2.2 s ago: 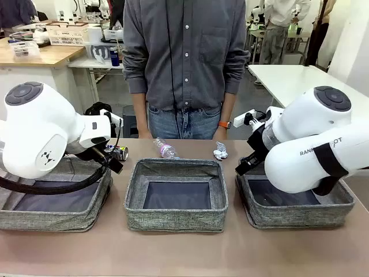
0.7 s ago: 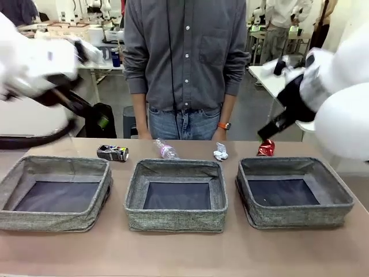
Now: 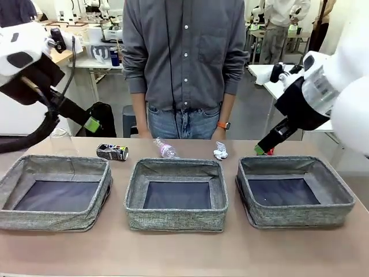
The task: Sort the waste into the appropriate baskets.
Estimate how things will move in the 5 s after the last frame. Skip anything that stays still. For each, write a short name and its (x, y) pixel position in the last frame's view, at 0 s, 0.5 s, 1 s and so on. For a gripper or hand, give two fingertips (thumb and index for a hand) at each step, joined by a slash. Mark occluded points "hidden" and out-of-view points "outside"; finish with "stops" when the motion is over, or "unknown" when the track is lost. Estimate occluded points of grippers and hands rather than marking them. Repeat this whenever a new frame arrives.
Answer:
hand on the left: (152, 144)/(147, 154) (152, 144)/(147, 154) (152, 144)/(147, 154) (154, 143)/(149, 152) (159, 132)/(155, 143) (165, 119)/(161, 133) (166, 116)/(162, 131) stops
robot's left gripper: (93, 124)/(74, 110) (70, 112)/(77, 121) (40, 72)/(65, 103) (37, 74)/(64, 105) (36, 75)/(62, 106) (36, 75)/(62, 106) (36, 75)/(62, 105) (95, 87)/(96, 95) (137, 136)/(133, 116) (139, 135)/(134, 116) (169, 131)/(149, 130)
robot's right gripper: (283, 131)/(261, 147) (265, 120)/(259, 117) (257, 108)/(267, 75) (261, 107)/(269, 76) stops

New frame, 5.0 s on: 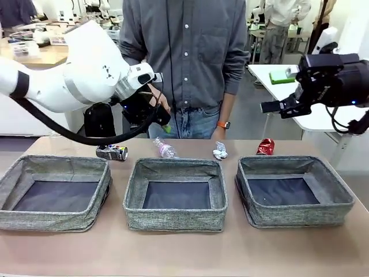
clear plastic bottle with blue cap: (167, 151) (167, 151) (167, 151) (167, 151) (167, 151) (168, 151) (169, 151) (168, 151) (167, 150) (167, 149) (174, 146)
robot's left gripper: (169, 131)/(149, 130) (174, 129)/(152, 130) (167, 137)/(143, 141) (182, 137)/(158, 143) (182, 139)/(160, 145) (183, 144)/(161, 150) (182, 145)/(161, 152) (180, 149)/(159, 155) (175, 151)/(161, 155) (171, 154)/(163, 156) (173, 152)/(168, 154)

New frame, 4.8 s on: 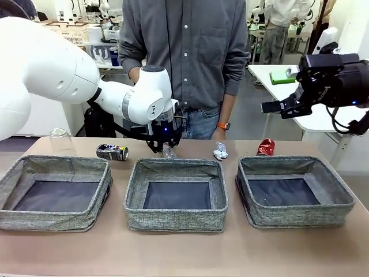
clear plastic bottle with blue cap: (167, 148) (182, 137) (193, 115) (164, 97) (162, 79) (164, 72) (173, 83) (172, 48) (170, 34) stops
hand on the left: (165, 116)/(162, 131) (157, 124)/(154, 137) (146, 141)/(141, 151) (140, 140)/(136, 149) (139, 140)/(134, 150) (144, 141)/(139, 150) (155, 141)/(151, 151) stops
hand on the right: (211, 144)/(214, 153) (209, 143)/(212, 152) (204, 142)/(208, 151) (199, 140)/(203, 150) (201, 141)/(204, 150) (204, 142)/(208, 151) (212, 142)/(216, 152) stops
robot's left gripper: (170, 154)/(165, 155) (190, 142)/(185, 146) (207, 121)/(201, 125) (163, 102)/(156, 105) (172, 74)/(162, 77) (172, 76)/(163, 78) (183, 102)/(175, 106) (185, 57)/(174, 62) (180, 43)/(168, 48) stops

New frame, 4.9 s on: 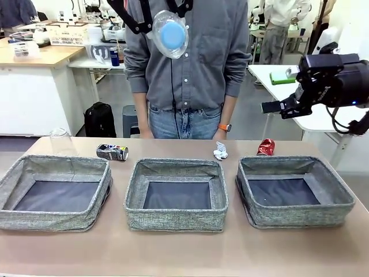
clear plastic bottle with blue cap: (170, 34) (170, 34) (170, 34) (170, 34) (137, 54) (69, 119) (35, 163) (41, 167) (58, 176) (64, 186) (63, 191)
hand on the left: (154, 143)/(149, 152) (147, 140)/(141, 150) (109, 131)/(94, 146) (94, 128)/(75, 144) (94, 128)/(76, 144) (95, 129)/(76, 145) (95, 129)/(76, 146) (95, 129)/(76, 146) (95, 130)/(77, 146) (103, 128)/(89, 142) (142, 125)/(141, 131)
robot's left gripper: (181, 45)/(169, 50) (181, 45)/(169, 50) (181, 45)/(169, 50) (181, 45)/(169, 50) (172, 50)/(160, 55) (81, 125)/(72, 128) (43, 161)/(34, 166) (47, 165)/(36, 170) (55, 156)/(20, 171) (54, 151)/(19, 166) (81, 134)/(52, 154)

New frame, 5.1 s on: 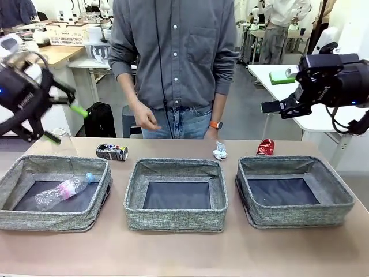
hand on the left: (156, 123)/(161, 128) (138, 141)/(133, 150) (135, 141)/(130, 151) (144, 141)/(140, 151) (150, 142)/(145, 151) stops
hand on the right: (204, 143)/(208, 152) (196, 141)/(200, 150) (196, 143)/(200, 152) (203, 144)/(206, 153) (217, 134)/(228, 143) (232, 121)/(256, 130) (232, 122)/(259, 136) stops
robot's left gripper: (84, 122)/(59, 146) (60, 59)/(69, 101) (62, 64)/(69, 104) stops
robot's right gripper: (262, 107)/(271, 77) (262, 107)/(271, 77) (262, 107)/(271, 77) (262, 107)/(271, 77) (262, 107)/(271, 77) (262, 107)/(271, 77) (262, 107)/(271, 77) (263, 112)/(255, 94) (297, 100)/(271, 101) (291, 105)/(266, 105) (302, 121)/(278, 117)

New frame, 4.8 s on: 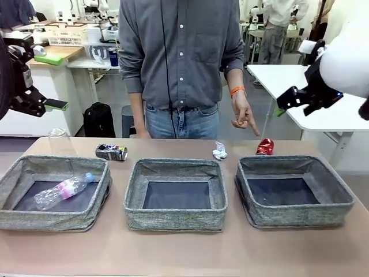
crushed red can: (266, 149) (266, 149) (266, 149) (266, 149) (266, 149) (266, 150) (266, 150) (269, 151) (272, 151) (279, 141) (293, 117)
hand on the right: (232, 122)/(258, 136) (232, 122)/(259, 136) (232, 122)/(258, 136) (232, 122)/(257, 137) (231, 122)/(256, 137) (231, 122)/(255, 136) (231, 121)/(255, 136) (231, 121)/(255, 136) (231, 121)/(255, 136) (227, 125)/(247, 137) (216, 134)/(225, 141)
robot's right gripper: (306, 114)/(279, 113) (292, 124)/(270, 119) (289, 129)/(267, 124) (289, 142)/(268, 139) (282, 150)/(262, 147) (281, 150)/(261, 147) (281, 152)/(261, 149) (273, 153)/(269, 153) (275, 155)/(266, 153) (275, 152)/(267, 151) (296, 113)/(285, 111)

